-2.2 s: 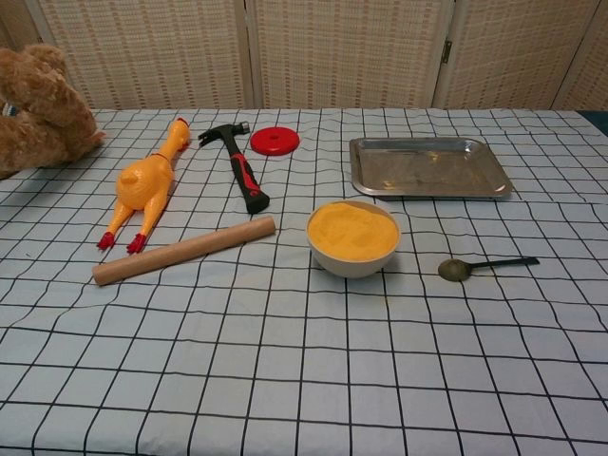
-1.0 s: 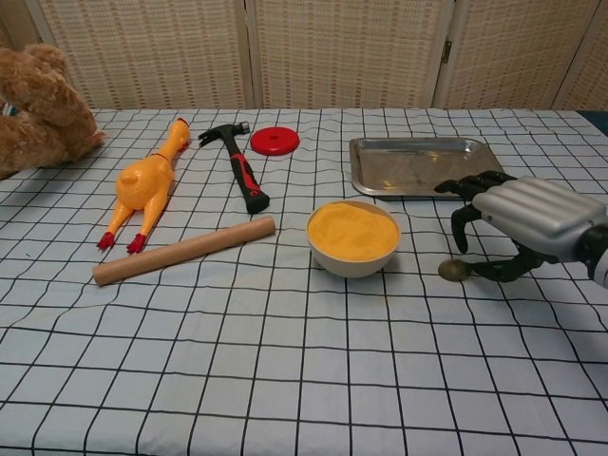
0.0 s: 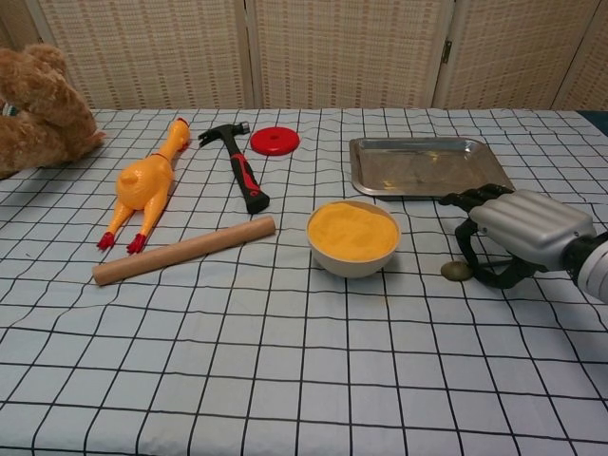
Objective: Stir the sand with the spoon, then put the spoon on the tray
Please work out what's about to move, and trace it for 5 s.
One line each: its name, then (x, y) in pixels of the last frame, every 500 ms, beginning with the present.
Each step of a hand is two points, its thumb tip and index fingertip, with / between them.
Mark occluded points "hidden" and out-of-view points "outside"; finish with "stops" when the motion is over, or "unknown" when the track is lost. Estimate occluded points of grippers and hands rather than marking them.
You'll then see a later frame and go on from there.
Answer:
black plastic spoon: (484, 266) (478, 247) (411, 198) (368, 227) (368, 227) (368, 227) (368, 227) (368, 227) (367, 227) (361, 209) (360, 193)
right robot hand: (474, 271)/(475, 265) (468, 249)/(470, 244) (402, 200)/(403, 195) (365, 211)/(358, 207) (417, 189)/(408, 181) (436, 211)/(425, 194) (418, 217)/(413, 203) (415, 216)/(413, 206) (415, 213)/(416, 207) (410, 196)/(412, 191) (410, 183)/(413, 178)

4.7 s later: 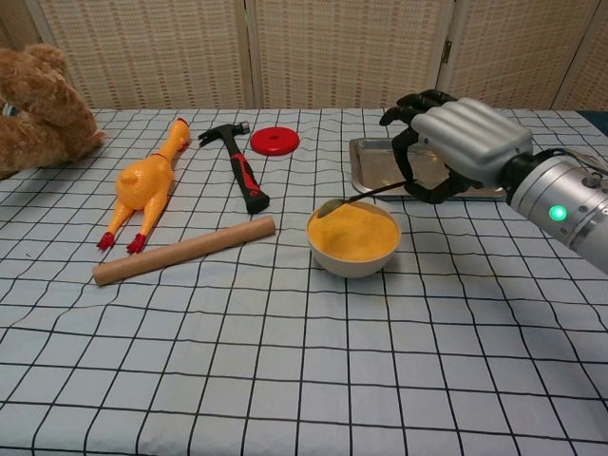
black plastic spoon: (357, 198) (362, 190) (368, 200) (377, 212) (371, 191) (358, 200) (371, 211) (380, 202) (395, 208) (385, 228) (366, 214)
right robot hand: (407, 185)/(409, 180) (412, 181)/(415, 177) (418, 189)/(419, 184) (428, 198)/(429, 193) (421, 177)/(423, 172) (405, 185)/(407, 180) (421, 197)/(423, 192) (432, 186)/(435, 181) (447, 193)/(450, 188) (434, 210)/(437, 204) (411, 194)/(413, 188)

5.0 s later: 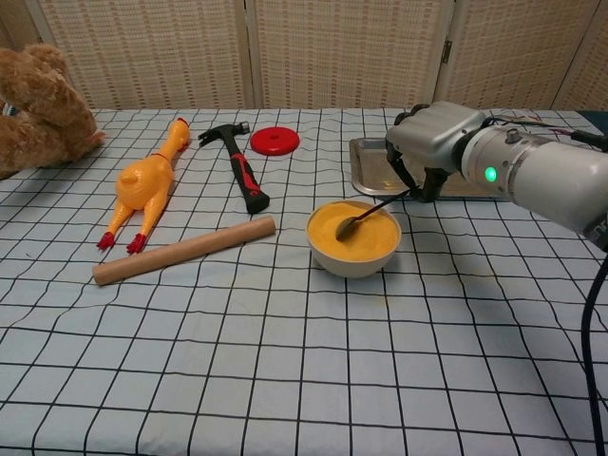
black plastic spoon: (366, 214) (370, 199) (397, 215) (390, 224) (366, 211) (368, 193) (363, 201) (377, 203) (388, 184) (415, 162) (418, 171)
right robot hand: (411, 194)/(413, 188) (420, 185)/(421, 180) (448, 199)/(450, 194) (439, 204)/(441, 198) (410, 189)/(413, 183) (415, 179)/(417, 173) (412, 190)/(413, 185) (426, 189)/(428, 184) (436, 174)/(439, 169) (461, 157)/(464, 152) (462, 165)/(454, 141)

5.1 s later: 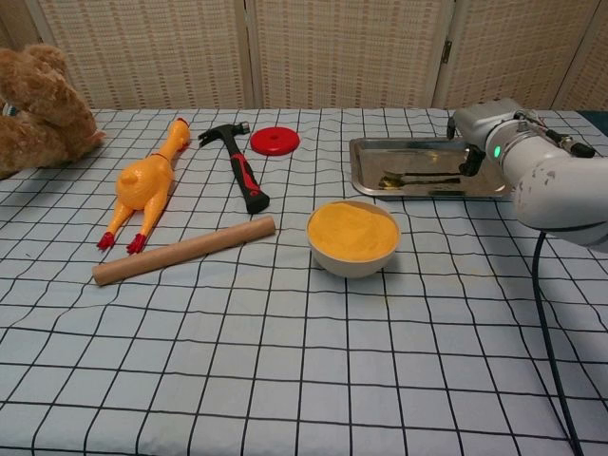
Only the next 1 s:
right robot hand: (461, 168)/(450, 139) (459, 145)/(441, 92) outside

